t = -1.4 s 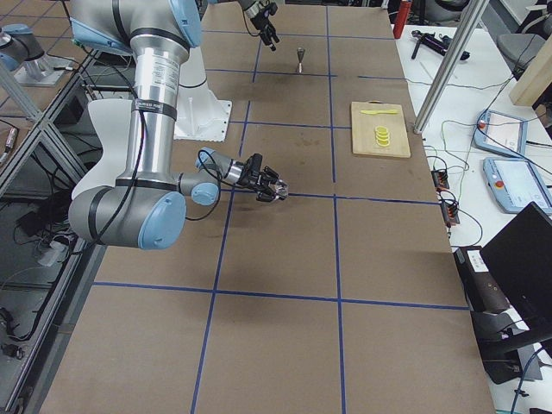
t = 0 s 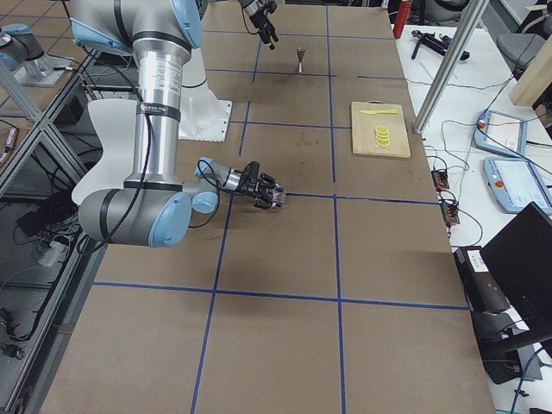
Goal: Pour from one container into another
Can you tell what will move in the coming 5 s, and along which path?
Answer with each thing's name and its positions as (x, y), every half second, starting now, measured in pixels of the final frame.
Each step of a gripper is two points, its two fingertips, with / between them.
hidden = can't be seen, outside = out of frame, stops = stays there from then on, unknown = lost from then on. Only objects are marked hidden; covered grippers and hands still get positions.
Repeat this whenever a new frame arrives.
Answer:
robot's left gripper: (277, 45)/(274, 53) (277, 45)/(273, 53) (272, 45)/(268, 51) (270, 37)/(264, 43) (280, 31)/(273, 36) (297, 29)/(288, 36) (321, 23)/(312, 31) (338, 7)/(330, 14) outside/(328, 6) outside/(314, 6) outside/(313, 6)
robot's right gripper: (284, 193)/(282, 205) (283, 186)/(281, 204) (279, 182)/(277, 201) (265, 182)/(264, 201) (248, 181)/(247, 200) (253, 171)/(252, 190) (274, 174)/(274, 194) (294, 207)/(300, 231) (287, 257)/(293, 286) (290, 275)/(293, 307) (293, 276)/(294, 308)

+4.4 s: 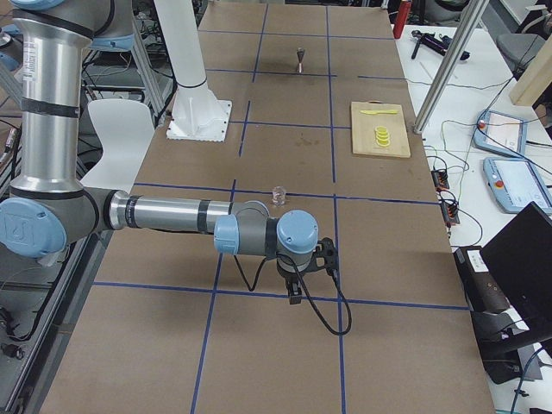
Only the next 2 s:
robot's right gripper: (289, 271)/(293, 302) (290, 279)/(292, 311) (301, 259)/(302, 291) (304, 254)/(305, 285) (304, 255)/(304, 286)

